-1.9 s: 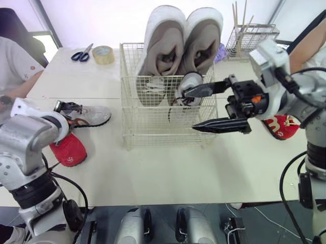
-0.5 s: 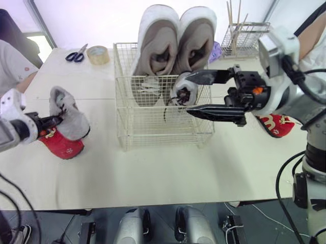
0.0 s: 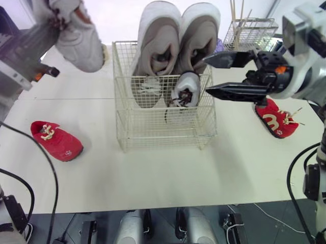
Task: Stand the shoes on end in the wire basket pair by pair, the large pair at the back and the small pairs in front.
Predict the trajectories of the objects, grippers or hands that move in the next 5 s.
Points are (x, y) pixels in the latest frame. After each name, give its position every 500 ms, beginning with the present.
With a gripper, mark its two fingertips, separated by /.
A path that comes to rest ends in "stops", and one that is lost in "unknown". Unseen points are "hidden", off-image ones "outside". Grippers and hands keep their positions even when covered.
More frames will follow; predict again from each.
small grey sneaker: (75, 32) (126, 55) (139, 86) (144, 94) (146, 96) (144, 96) (144, 97) (144, 97) (139, 97) stops
small red shoe: (275, 118) (273, 118) (277, 120) (277, 120) (278, 120) (277, 120) (276, 119) (276, 119) (285, 94) (222, 18) (176, 86)
left gripper: (54, 19)/(59, 24) (115, 65)/(120, 67) (125, 94)/(130, 96) (121, 108)/(132, 113) (126, 100)/(144, 115) (171, 122)/(191, 143) (183, 137)/(204, 161) (178, 141)/(199, 164) (162, 141)/(180, 163) (111, 112)/(128, 126) (100, 100)/(106, 115)
right gripper: (202, 59)/(205, 90) (211, 44)/(214, 71) (211, 48)/(213, 75) (208, 54)/(209, 78) (242, 24)/(228, 41) (306, 81)/(280, 88) (306, 122)/(283, 124) (290, 124)/(269, 127) (293, 100)/(276, 105) (240, 21)/(229, 30) (194, 47)/(207, 82)

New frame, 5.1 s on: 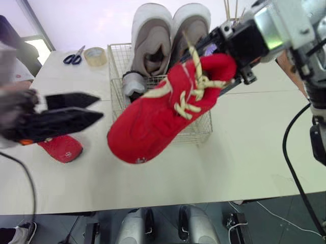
small red shoe: (168, 108) (167, 110) (166, 112) (146, 62) (145, 38) (162, 51) (170, 58) (187, 68) (191, 101) (191, 114) (192, 114)
left gripper: (101, 98)/(104, 115) (123, 106)/(127, 117) (144, 114)/(149, 120) (128, 84)/(133, 81) (130, 57)/(135, 51) (145, 72)/(150, 68) (144, 81)/(149, 80) (124, 98)/(129, 107) (122, 110)/(129, 123) (121, 110)/(127, 122) (117, 109)/(124, 120)
right gripper: (186, 58)/(205, 100) (177, 65)/(203, 103) (169, 71)/(201, 107) (218, 30)/(219, 44) (183, 45)/(190, 48) (184, 39)/(180, 32) (190, 27)/(186, 24) (209, 40)/(204, 53) (205, 78)/(202, 91) (205, 95)/(202, 108) (208, 90)/(206, 108)

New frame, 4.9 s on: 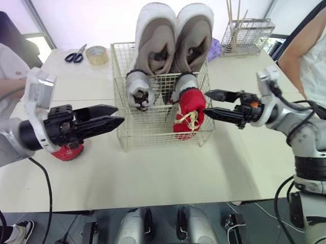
small grey sneaker: (140, 96) (140, 96) (139, 96) (141, 95) (139, 96) (139, 95) (142, 95) (144, 95) (146, 95) (150, 95) (152, 94)
small red shoe: (190, 114) (201, 115) (199, 116) (200, 115) (199, 115) (199, 115) (203, 115) (203, 116) (204, 116) stops
small red shoe: (58, 142) (58, 142) (55, 143) (57, 141) (53, 142) (46, 126) (49, 71) (113, 81) (132, 94) (140, 97) (141, 90)
left gripper: (118, 109)/(125, 119) (113, 111)/(119, 121) outside (23, 143)/(29, 138) (37, 133)/(41, 132) (33, 121)/(38, 124) (31, 62)/(38, 70) (94, 67)/(103, 71) (115, 85)/(123, 89) (126, 88)/(133, 96) (127, 80)/(134, 89)
right gripper: (205, 94)/(203, 111) (219, 78)/(219, 98) (167, 45)/(182, 87) (158, 89)/(179, 133) (167, 83)/(184, 124) (178, 74)/(190, 115) (184, 58)/(191, 93) (180, 52)/(186, 85) (199, 65)/(202, 94) (226, 103)/(225, 127) (242, 127)/(237, 148)

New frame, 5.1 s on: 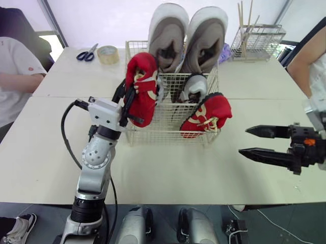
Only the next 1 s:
small red shoe: (142, 89) (141, 96) (143, 106)
left gripper: (127, 78)/(134, 87) (126, 88)/(132, 96) (129, 101)/(137, 107)
right gripper: (245, 131)/(238, 150) (234, 130)/(227, 149) (231, 127)/(224, 146)

